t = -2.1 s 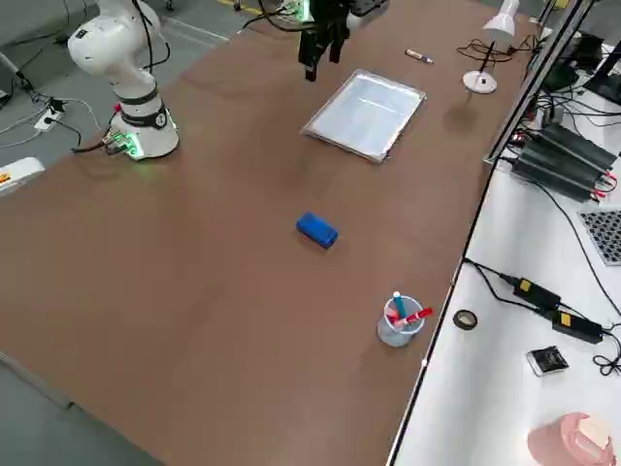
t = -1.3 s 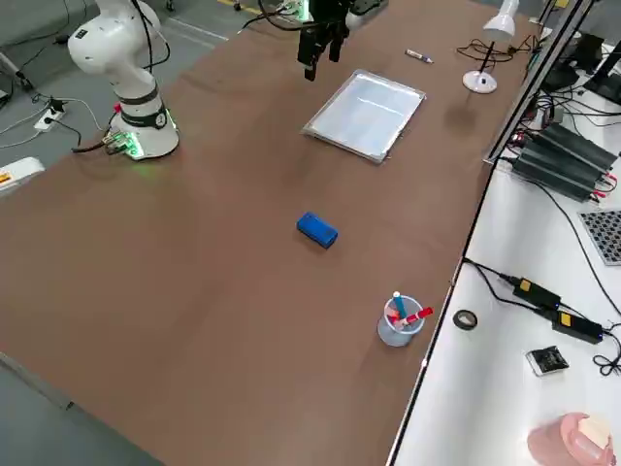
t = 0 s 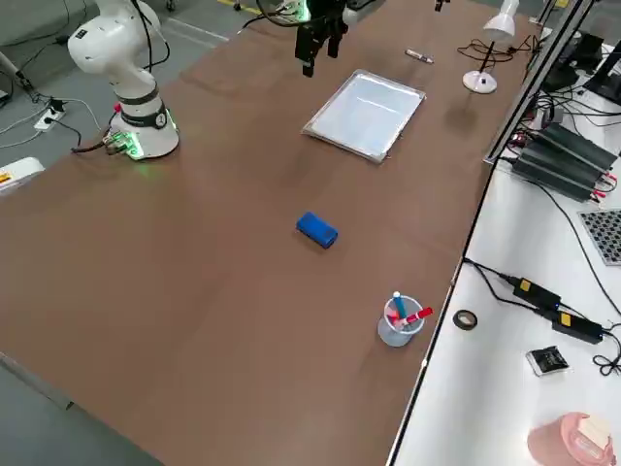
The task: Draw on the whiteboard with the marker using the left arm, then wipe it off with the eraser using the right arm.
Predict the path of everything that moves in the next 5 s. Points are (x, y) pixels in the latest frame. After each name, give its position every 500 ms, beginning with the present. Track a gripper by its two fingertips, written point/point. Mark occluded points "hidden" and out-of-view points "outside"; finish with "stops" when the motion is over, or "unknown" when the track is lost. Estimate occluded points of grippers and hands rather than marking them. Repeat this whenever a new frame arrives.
white marker pen: (419, 56) (419, 56) (419, 56) (419, 56) (419, 56) (419, 56) (413, 54) (406, 52) (397, 53) (381, 67) (366, 82)
robot's left gripper: (437, 10)/(446, 2) (425, 33)/(433, 26) (417, 49)/(424, 43) (413, 55)/(419, 49) (412, 56)/(416, 52) (413, 56)/(415, 54) (415, 53)/(416, 52) (409, 47)/(409, 46) (394, 52)/(392, 51) (380, 66)/(376, 65) (368, 81)/(364, 79)

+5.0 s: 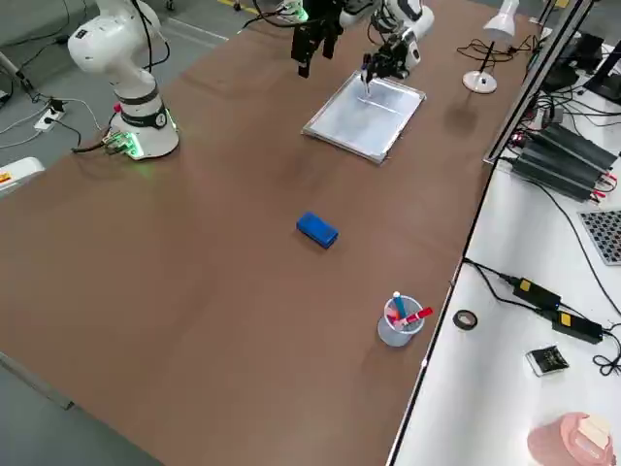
white marker pen: (366, 82) (361, 90) (356, 98) (354, 103) (358, 104) (361, 104) (362, 104) (360, 103) (364, 102) (367, 100) (371, 99)
robot's left gripper: (368, 81)/(364, 79) (362, 92)/(358, 90) (359, 97)/(355, 96) (356, 99)/(352, 97) (356, 99)/(353, 98) (363, 100)/(359, 98) (366, 99)/(362, 98) (363, 98)/(359, 96) (363, 97)/(359, 95) (369, 97)/(365, 95) (373, 96)/(369, 94)

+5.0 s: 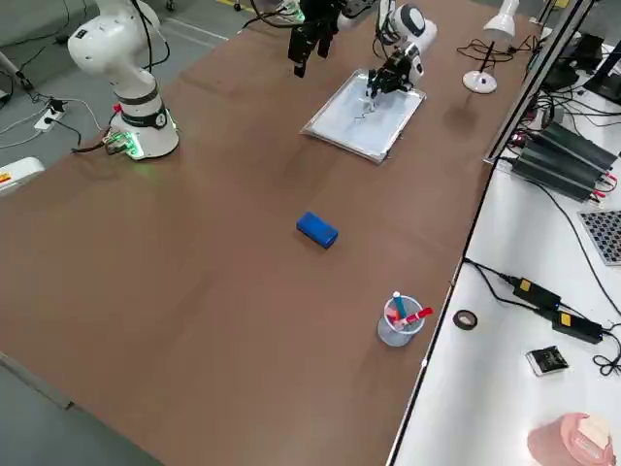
white marker pen: (371, 99) (385, 78) (400, 58) (417, 36) (437, 15) (435, 21) (432, 28) (429, 36) (423, 45) (416, 54) (417, 54)
robot's left gripper: (373, 96)/(369, 94) (381, 84)/(378, 82) (396, 61)/(394, 60) (411, 32)/(411, 30) (428, 14)/(430, 13) (435, 10)/(437, 9) (431, 23)/(433, 21) (421, 37)/(423, 35) (413, 46)/(415, 44) (409, 54)/(411, 53) (409, 56)/(413, 53)
robot's right gripper: (300, 75)/(322, 57) (299, 75)/(321, 57) (298, 79)/(320, 60) (304, 108)/(325, 88) (310, 128)/(329, 107) (307, 143)/(325, 120) (323, 178)/(338, 155) (329, 214)/(343, 190) (324, 234)/(339, 211) (315, 236)/(329, 214) (311, 236)/(325, 213)

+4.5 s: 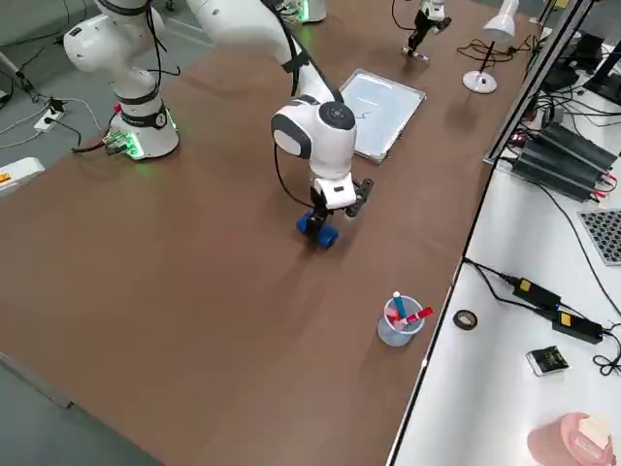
blue whiteboard eraser: (317, 230) (317, 230) (317, 230) (317, 230) (317, 230) (317, 230) (316, 231) (326, 213) (340, 190) (354, 168) (361, 146)
robot's left gripper: (409, 54)/(411, 53) (409, 56)/(413, 53) (409, 55)/(417, 50) (417, 49)/(426, 42) (441, 4)/outside outside outside outside stops
robot's right gripper: (315, 236)/(329, 214) (311, 236)/(325, 213) (311, 238)/(325, 216) (313, 238)/(326, 216) (313, 240)/(327, 218) (312, 242)/(325, 220) (314, 240)/(323, 226) (315, 239)/(324, 227) (328, 216)/(338, 204) (352, 174)/(362, 164) (369, 135)/(379, 125)

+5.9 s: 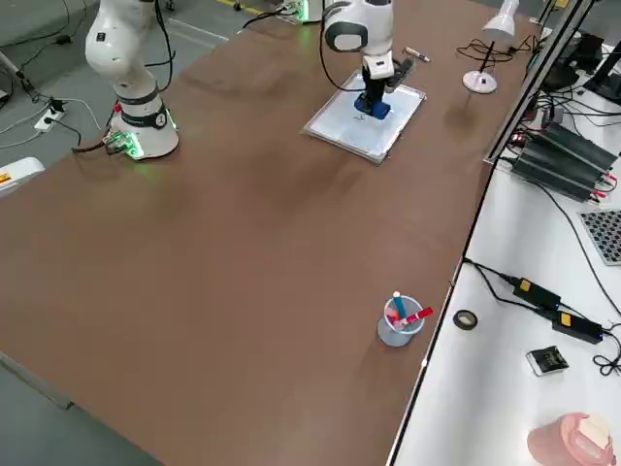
blue whiteboard eraser: (373, 107) (363, 116) (358, 119) (358, 116) (360, 110) (363, 104) (365, 103) (367, 104) (370, 110) (369, 114) (367, 118)
robot's right gripper: (370, 114)/(379, 105) (362, 125)/(369, 116) (356, 125)/(363, 116) (357, 125)/(364, 116) (359, 119)/(367, 110) (361, 112)/(369, 103) (363, 109)/(371, 101) (366, 112)/(375, 103) (371, 113)/(380, 105) (372, 101)/(382, 93) (367, 117)/(376, 109)

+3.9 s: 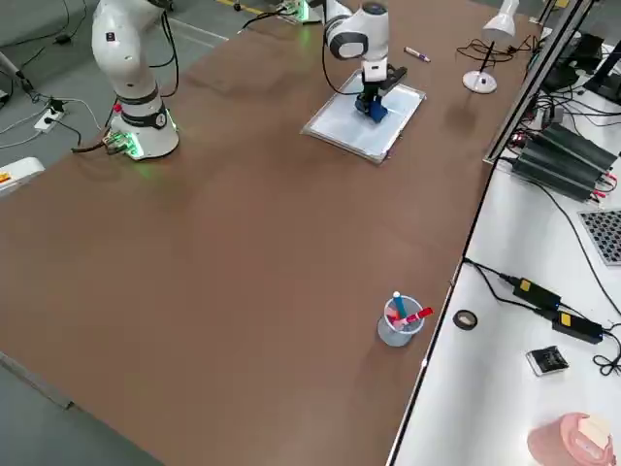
blue whiteboard eraser: (371, 109) (369, 113) (368, 117) (366, 122) (366, 125) (367, 114) (368, 112) (368, 110) (371, 108) (374, 106) (357, 125)
robot's right gripper: (369, 115)/(379, 107) (373, 102)/(383, 94) (368, 113)/(377, 104) (363, 134)/(372, 125) (365, 133)/(373, 124) (367, 122)/(375, 112) (365, 110)/(373, 100) (366, 110)/(374, 101) (369, 124)/(379, 115) (372, 114)/(380, 104) (365, 128)/(370, 116)

